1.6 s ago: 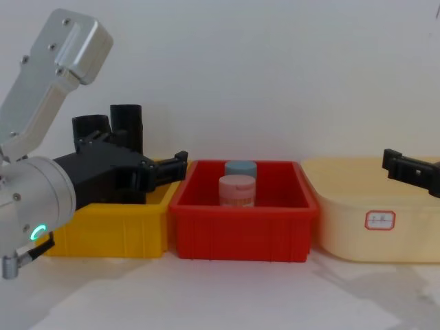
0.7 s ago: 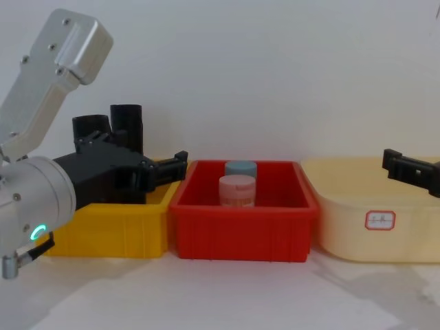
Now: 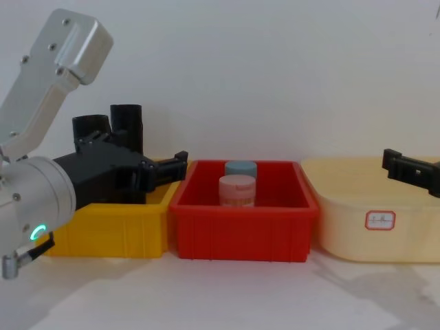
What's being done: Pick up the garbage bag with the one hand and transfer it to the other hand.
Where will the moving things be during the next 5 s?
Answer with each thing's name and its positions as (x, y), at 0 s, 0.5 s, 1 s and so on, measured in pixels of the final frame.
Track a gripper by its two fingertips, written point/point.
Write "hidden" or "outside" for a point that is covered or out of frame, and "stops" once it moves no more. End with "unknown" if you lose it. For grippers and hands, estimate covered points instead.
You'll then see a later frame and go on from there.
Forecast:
black garbage bag roll: (96, 173) (96, 173) (96, 173) (96, 173) (96, 173) (96, 173) (96, 173) (95, 172) (98, 165) (112, 131) (126, 97)
robot's left gripper: (125, 134)/(182, 157) (110, 135)/(165, 159) (77, 135)/(127, 157) (61, 130)/(111, 148) (52, 129)/(101, 147) (52, 128)/(99, 145) (61, 127)/(107, 143) (74, 129)/(113, 142) (85, 132)/(107, 139) (88, 119)/(107, 125) (109, 54)/(127, 58)
robot's right gripper: (386, 157)/outside (374, 160)/(434, 151) (367, 179)/(427, 170) (356, 191)/(415, 185) (345, 196)/(403, 191) (336, 201)/(391, 196) (331, 208)/(385, 199) (330, 217)/(384, 204) (331, 221)/(385, 206) (326, 209)/(379, 196) (312, 183)/(364, 165)

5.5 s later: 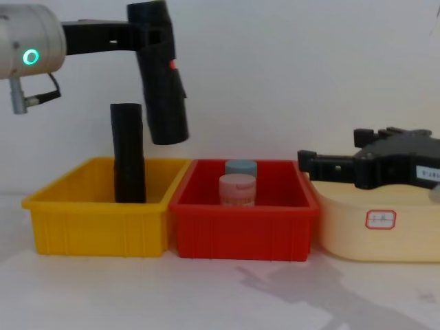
black garbage bag roll: (159, 73) (195, 88) (211, 93) (223, 95) (232, 96) (237, 100) (246, 101) (259, 100) (265, 101) (269, 105) (272, 104)
robot's left gripper: (150, 28)/(168, 31) (184, 42)/(204, 44) (199, 46)/(220, 48) (211, 47)/(232, 48) (220, 47)/(241, 47) (224, 51)/(245, 52) (235, 52)/(257, 53) (245, 49)/(267, 50) (253, 51)/(276, 51) (257, 53)/(281, 54) (258, 54)/(282, 54)
robot's right gripper: (300, 159)/(353, 136) (276, 147)/(329, 123) (250, 144)/(304, 121) (236, 144)/(290, 124) (226, 143)/(279, 123) (239, 142)/(291, 121) (244, 142)/(295, 120) (231, 157)/(281, 134) (229, 155)/(279, 133) (235, 149)/(281, 130) (245, 144)/(274, 132)

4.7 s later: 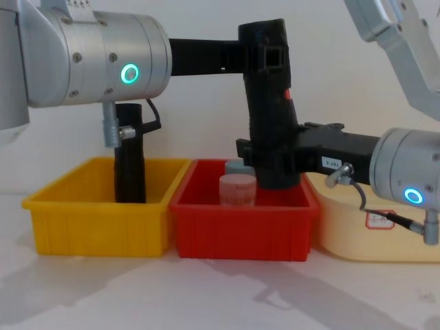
black garbage bag roll: (270, 105) (273, 103) (276, 103) (296, 92) (327, 82) (358, 82) (378, 153) (375, 191) (372, 199) stops
robot's left gripper: (258, 53)/(281, 54) (259, 54)/(282, 54) (249, 54)/(295, 55) (237, 50)/(298, 50) (196, 48)/(253, 45) (140, 64)/(193, 66) (92, 79)/(146, 83) (63, 90)/(119, 95) (55, 92)/(111, 98) stops
robot's right gripper: (240, 147)/(278, 131) (245, 144)/(274, 132) (248, 144)/(277, 133) (262, 135)/(291, 124) (305, 119)/(332, 108) (338, 120)/(363, 108) (356, 129)/(384, 113) (356, 135)/(397, 111) (346, 136)/(386, 112) (297, 142)/(333, 121) (240, 148)/(276, 130)

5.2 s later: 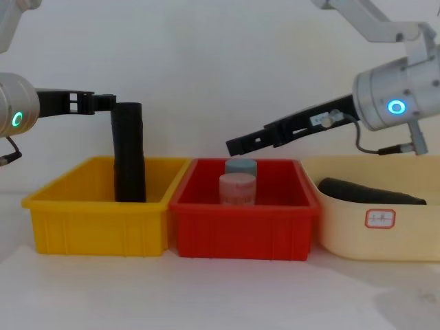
pink-lidded toothpick jar: (237, 207) (237, 207) (237, 207) (237, 207) (237, 207) (237, 207) (237, 206) (250, 187) (286, 141) (321, 94) (342, 85)
robot's right gripper: (228, 149)/(263, 131) (219, 167)/(254, 150) (222, 186)/(255, 168) (223, 191)/(255, 172) (230, 201)/(261, 180) (227, 205)/(258, 184) (223, 202)/(248, 185) (223, 199)/(244, 186) (232, 169)/(254, 156) (278, 98)/(303, 85) (368, 58)/(397, 47)

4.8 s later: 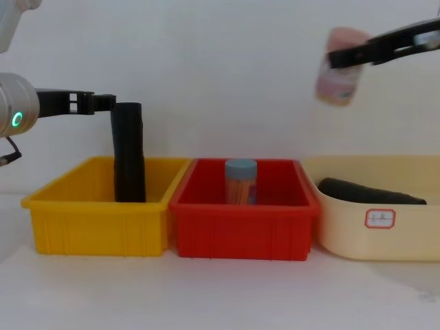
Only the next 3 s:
pink-lidded toothpick jar: (342, 67) (342, 113) (342, 158) (342, 204) stops
robot's left gripper: (52, 94)/(108, 99) (52, 94)/(108, 99) (52, 94)/(108, 99) (52, 94)/(108, 99) (52, 94)/(108, 99) (54, 93)/(109, 99) (74, 84)/(127, 91)
robot's right gripper: (333, 59)/(361, 48) (392, 91)/(421, 79) (377, 136)/(410, 122) (366, 153)/(409, 133) (370, 136)/(415, 115) (375, 120)/(423, 100) (371, 118)/(418, 98)

